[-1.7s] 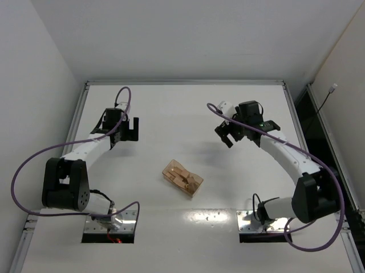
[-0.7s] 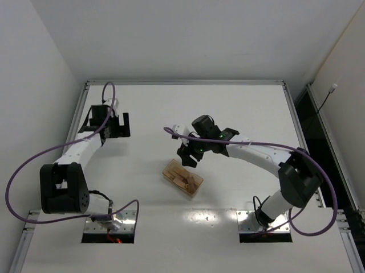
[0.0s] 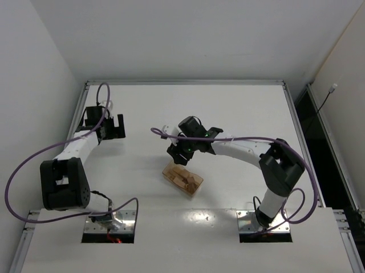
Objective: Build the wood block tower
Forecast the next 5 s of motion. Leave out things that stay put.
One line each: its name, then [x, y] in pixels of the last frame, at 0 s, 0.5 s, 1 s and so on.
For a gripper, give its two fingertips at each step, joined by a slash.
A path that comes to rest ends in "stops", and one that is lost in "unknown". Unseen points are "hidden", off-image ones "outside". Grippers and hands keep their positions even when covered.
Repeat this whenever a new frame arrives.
clear amber plastic box: [182, 178] [186, 169] [189, 160] [192, 148] [193, 141] [195, 139] [193, 144] [189, 145] [190, 143] [193, 135] hidden
wood plank with dark markings: [180, 172] hidden hidden hidden hidden [195, 135] [193, 140] [186, 145] hidden hidden [176, 154]
plain wood plank: [181, 176] [184, 166] [187, 157] hidden hidden [197, 138] [196, 144] [191, 150] [189, 153] stops
plain wood plank: [173, 177] [176, 167] [180, 156] [184, 144] [186, 136] [188, 134] [188, 139] hidden [149, 176] stops
plain wood plank: [180, 183] [184, 173] [187, 163] [190, 150] [191, 143] [192, 140] [191, 145] [186, 150] hidden [169, 168] [169, 168]
thick rounded wood block: [192, 182] [196, 173] [199, 165] [202, 154] [203, 148] [204, 145] [203, 149] [194, 157] [193, 163] stops
small wood cube: [192, 187] [194, 178] [197, 170] [198, 158] [199, 152] [201, 149] hidden hidden hidden hidden [188, 169]
small wood cube: [189, 180] [192, 171] [195, 161] [197, 150] [199, 144] [201, 140] hidden hidden hidden hidden [183, 176]
robot's left gripper: [107, 135]/[125, 134] [108, 137]/[126, 135] [109, 137]/[127, 136] [106, 137]/[124, 134] [102, 134]/[121, 131] [98, 135]/[117, 132] [98, 135]/[117, 132] [99, 135]/[118, 132] [100, 135]/[118, 131] [100, 135]/[119, 132] [102, 137]/[120, 133]
robot's right gripper: [175, 163]/[178, 155] [179, 165]/[181, 160] [181, 167]/[181, 167] [191, 134]/[191, 134] [192, 119]/[192, 119] [187, 132]/[187, 132] [185, 140]/[185, 140] [180, 139]/[180, 139] [180, 136]/[180, 136] [182, 130]/[182, 130] [190, 97]/[190, 97]

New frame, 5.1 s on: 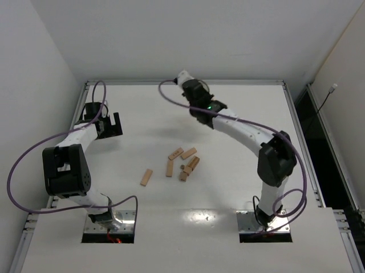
clear amber plastic box: hidden [250, 108] [257, 112] stops
wood plank with dark markings: [176, 154] [176, 154] [176, 154] [176, 154] [176, 154] [176, 154] [176, 154] [177, 152] [178, 151] [180, 149] [181, 148]
robot's left gripper: [103, 137]/[121, 133] [109, 134]/[126, 132] [112, 133]/[129, 131] [113, 134]/[129, 132] [119, 133]/[136, 134] [156, 144]/[169, 154] [163, 157]/[173, 166] [170, 152]/[177, 158] [175, 154]/[177, 157] [181, 148]/[183, 150] [180, 146]/[190, 155]
robot's right gripper: [203, 92]/[203, 92] [252, 100]/[252, 100] [263, 105]/[263, 105] [260, 107]/[272, 106] [247, 90]/[261, 83] [235, 121]/[246, 115] [235, 123]/[245, 117] [235, 123]/[245, 117] [234, 125]/[244, 120] stops

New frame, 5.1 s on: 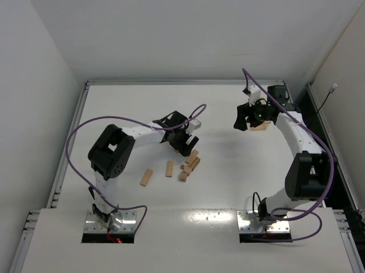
wood plank with dark markings: [181, 148] hidden [183, 149] [184, 149] [186, 150] [187, 152] [187, 152] [187, 152] hidden hidden [187, 141]
plain wood plank: [192, 156] [192, 156] [192, 156] [192, 157] [192, 158] [193, 158] [192, 158] [192, 158] [192, 159] [193, 157] [191, 148]
thick rounded wood block: [194, 163] [194, 163] [194, 163] [194, 163] [195, 164] [197, 166] [199, 165] [202, 164] [203, 165] stops
robot's left gripper: [180, 146]/[190, 155] [178, 149]/[189, 159] [182, 149]/[193, 158] [185, 146]/[196, 155] [189, 148]/[200, 159] [190, 149]/[201, 160] [182, 144]/[195, 155] [184, 146]/[196, 157] [185, 153]/[196, 165] [190, 150]/[199, 158] [189, 148]/[195, 152]

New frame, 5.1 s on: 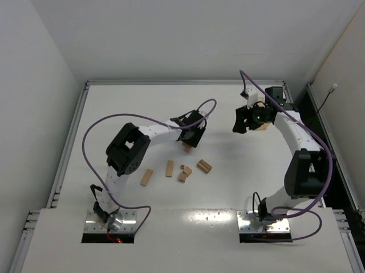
wood plank with dark markings: [187, 141] [183, 132] [183, 132] [182, 132] [182, 132] [182, 132] hidden hidden hidden hidden hidden
plain wood plank: [190, 146] [188, 137] [188, 136] [188, 136] [188, 136] [188, 136] hidden hidden hidden hidden hidden
robot's left gripper: [187, 140]/[194, 144] [184, 134]/[191, 135] [182, 134]/[191, 133] [174, 135]/[192, 137] [138, 100]/[156, 99] [122, 117]/[136, 113] [125, 119]/[139, 116] [127, 120]/[140, 117] [128, 121]/[141, 117] stops
robot's right gripper: [233, 130]/[242, 126] [233, 130]/[242, 126] [230, 131]/[239, 128] [229, 130]/[238, 125] [212, 135]/[212, 134] [189, 149]/[189, 149] [186, 150]/[186, 150] [187, 151]/[187, 151] [188, 151]/[188, 150] [189, 150]/[189, 146] [188, 149]/[189, 145]

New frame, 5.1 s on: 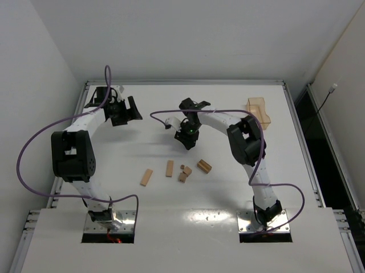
plain wood plank: [147, 177] [147, 177] [147, 177] [147, 177] [147, 177] [147, 177] [146, 177] [146, 176] [153, 157] [161, 135] [160, 134]
robot's left gripper: [129, 122]/[142, 118] [130, 122]/[142, 118] [130, 122]/[143, 118] [130, 122]/[143, 118] [144, 145]/[161, 148] [141, 159]/[156, 159] [142, 177]/[155, 177] [143, 184]/[150, 184] [156, 161]/[159, 161] [157, 139]/[163, 139] [155, 146]/[165, 147]
robot's right gripper: [188, 149]/[189, 144] [187, 148]/[188, 143] [190, 149]/[190, 149] [203, 142]/[203, 142] [221, 124]/[230, 117] [232, 122]/[240, 117] [234, 122]/[242, 118] [235, 120]/[244, 116] [233, 121]/[242, 117] stops

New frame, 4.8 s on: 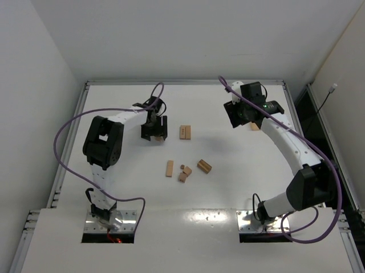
plain wood plank: [169, 168] [169, 168] [169, 168] [169, 168] [167, 165] [149, 138] [151, 134] [151, 135] [151, 131] stops
robot's left gripper: [153, 140]/[165, 140] [160, 159]/[169, 160] [163, 171]/[171, 173] [167, 170]/[174, 171] [168, 167]/[171, 168] [149, 137]/[152, 137] [151, 133]/[154, 133] [151, 136]/[154, 136] [150, 133]/[156, 133] [149, 133]/[155, 133] [147, 122]/[158, 122]

